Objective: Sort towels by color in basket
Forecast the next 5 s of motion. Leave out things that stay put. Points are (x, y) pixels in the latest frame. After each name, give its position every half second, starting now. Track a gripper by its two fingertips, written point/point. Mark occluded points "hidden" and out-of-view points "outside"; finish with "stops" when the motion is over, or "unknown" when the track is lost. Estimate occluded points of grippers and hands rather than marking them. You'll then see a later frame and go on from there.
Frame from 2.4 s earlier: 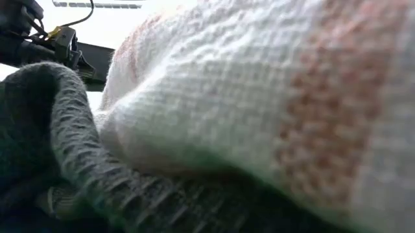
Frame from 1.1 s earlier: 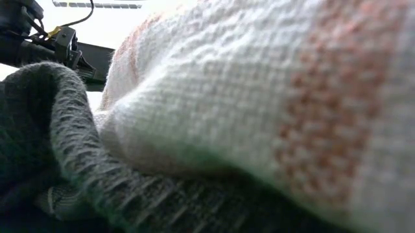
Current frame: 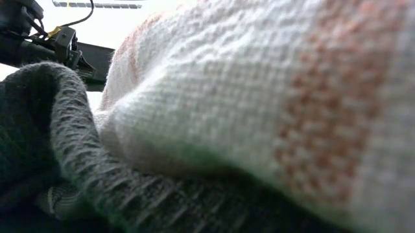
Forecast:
white towel with orange stripes: (272, 100) (272, 100) (272, 100) (272, 100) (272, 100) (272, 100) (272, 99) (272, 98) (274, 90) (286, 87) (288, 98)
dark gray waffle towel: (110, 170) (110, 170) (110, 170) (110, 170) (110, 170) (110, 169) (111, 169) (111, 168) (121, 160) (121, 142) (101, 142)
robot's left gripper: (110, 86)/(110, 86) (110, 86)/(110, 86) (114, 53)/(114, 53) (113, 44)/(113, 44) (113, 28)/(113, 28) (120, 3)/(120, 2) (142, 11)/outside (140, 14)/outside outside outside outside
robot's right gripper: (316, 75)/(317, 79) (316, 75)/(317, 79) (326, 33)/(324, 42) (327, 29)/(324, 39) (317, 17)/(315, 28) outside/(278, 17) outside/(295, 16) (275, 92)/(259, 101) (253, 65)/(252, 65) outside outside

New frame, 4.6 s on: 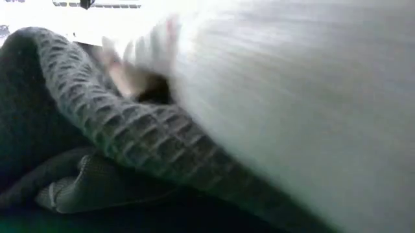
white towel with orange stripes: (295, 92) (288, 98) stops
dark gray waffle towel: (113, 131) (101, 142) stops
robot's left gripper: outside outside outside outside outside stops
robot's right gripper: outside outside outside outside outside outside outside outside outside outside (282, 14)/(282, 14)

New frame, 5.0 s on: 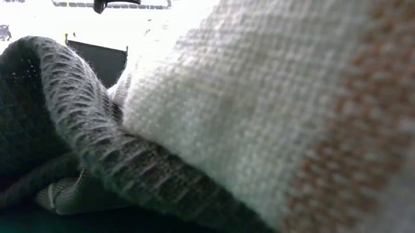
robot's right gripper: (282, 14)/(282, 14) (284, 15)/(284, 15) (289, 64)/(289, 64) (241, 84)/(241, 84) (252, 100)/(252, 100) (257, 107)/(257, 107) (256, 122)/(259, 122) (272, 91)/(273, 92) (257, 78)/(255, 81) (251, 112)/(248, 109) (267, 112)/(271, 106)

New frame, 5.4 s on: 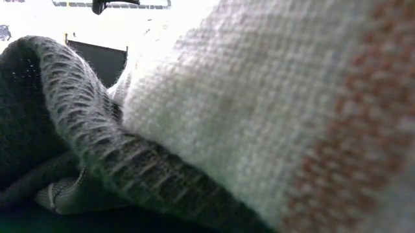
white towel with orange stripes: (288, 98) (288, 98) (288, 98) (288, 98) (288, 98) (288, 98) (288, 98) (288, 98) (297, 88) stops
dark gray waffle towel: (101, 142) (101, 142) (101, 142) (101, 142) (101, 142) (101, 142) (101, 142) (101, 142) (152, 147) (162, 148) (162, 148)
robot's left gripper: (143, 3)/outside (142, 5)/outside (142, 4)/outside (140, 8)/outside (131, 34)/(135, 19) (137, 46)/(143, 34) (128, 28)/(131, 14) (114, 4)/outside (119, 6)/outside outside (150, 6)/outside
robot's right gripper: (273, 109)/(274, 102) (245, 98)/(250, 98) (245, 138)/(252, 137) (250, 97)/(257, 97) (237, 38)/(240, 50) (257, 9)/(245, 37) (247, 82)/(248, 93) (269, 93)/(269, 93) (244, 12)/(244, 13) outside outside

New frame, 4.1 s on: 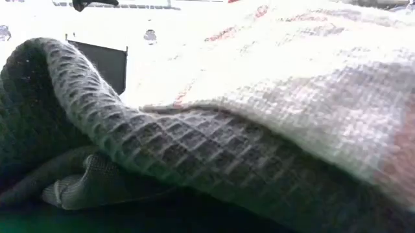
robot's left gripper: (123, 3)/outside (141, 1)/outside (150, 6)/outside (149, 5)/outside (148, 5)/outside outside stops
robot's right gripper: outside outside (274, 2)/(275, 2) (237, 30)/(237, 30) (266, 61)/(267, 61) (295, 81)/(296, 82) (274, 117)/(276, 118) (291, 107)/(297, 111) (274, 97)/(269, 98) (277, 119)/(272, 115) (275, 124)/(273, 120)

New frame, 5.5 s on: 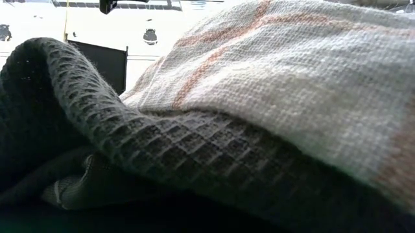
white towel with orange stripes: (298, 85) (298, 85) (298, 85) (298, 85) (298, 85) (298, 85) (298, 85) (298, 85) (298, 85) (297, 85) (305, 70)
dark gray waffle towel: (162, 149) (162, 149) (162, 149) (162, 149) (162, 149) (162, 149) (162, 149) (162, 149) (162, 148) (162, 147) (163, 122)
robot's left gripper: (150, 1)/outside (150, 1)/outside (149, 3)/outside (149, 3)/outside (149, 3)/outside (149, 3)/outside (148, 2)/outside (149, 8)/outside outside (204, 70)/(196, 36) (205, 69)/(205, 68)
robot's right gripper: (284, 97)/(284, 97) (290, 120)/(291, 120) (294, 136)/(295, 135) (279, 97)/(283, 97) (291, 81)/(300, 81) (271, 83)/(279, 86) (254, 85)/(259, 87) (256, 61)/(258, 66) (290, 31)/(294, 36) (299, 20)/(302, 25) (301, 18)/(304, 23)

